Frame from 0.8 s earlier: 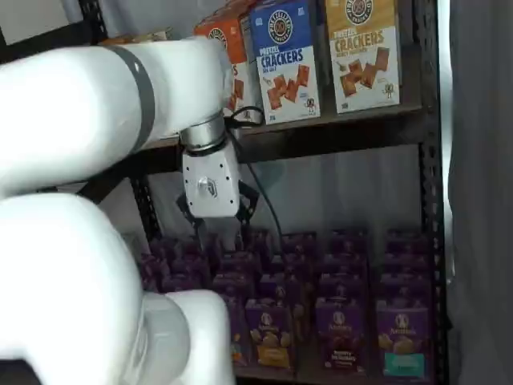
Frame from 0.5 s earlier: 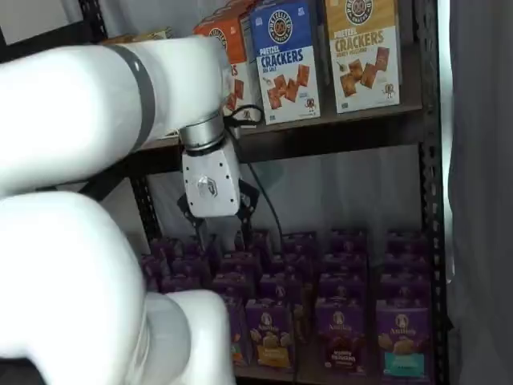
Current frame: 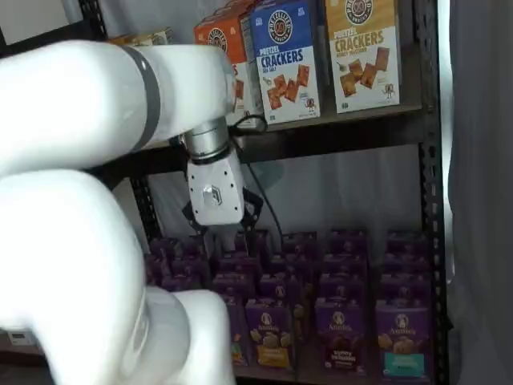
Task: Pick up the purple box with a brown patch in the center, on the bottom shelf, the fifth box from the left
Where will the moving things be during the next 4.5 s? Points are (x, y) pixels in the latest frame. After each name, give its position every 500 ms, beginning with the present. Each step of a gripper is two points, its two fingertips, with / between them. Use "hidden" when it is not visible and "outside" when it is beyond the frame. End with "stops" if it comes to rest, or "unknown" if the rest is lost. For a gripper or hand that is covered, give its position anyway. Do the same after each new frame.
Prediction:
gripper: (212, 251)/(251, 249) (223, 266)/(260, 264) (231, 281)/(268, 281) (242, 293)/(277, 292) (251, 299)/(285, 299) (262, 301)/(296, 300) (274, 304)/(307, 304) (284, 309)/(316, 309) (292, 314)/(324, 313) (302, 311)/(333, 310)

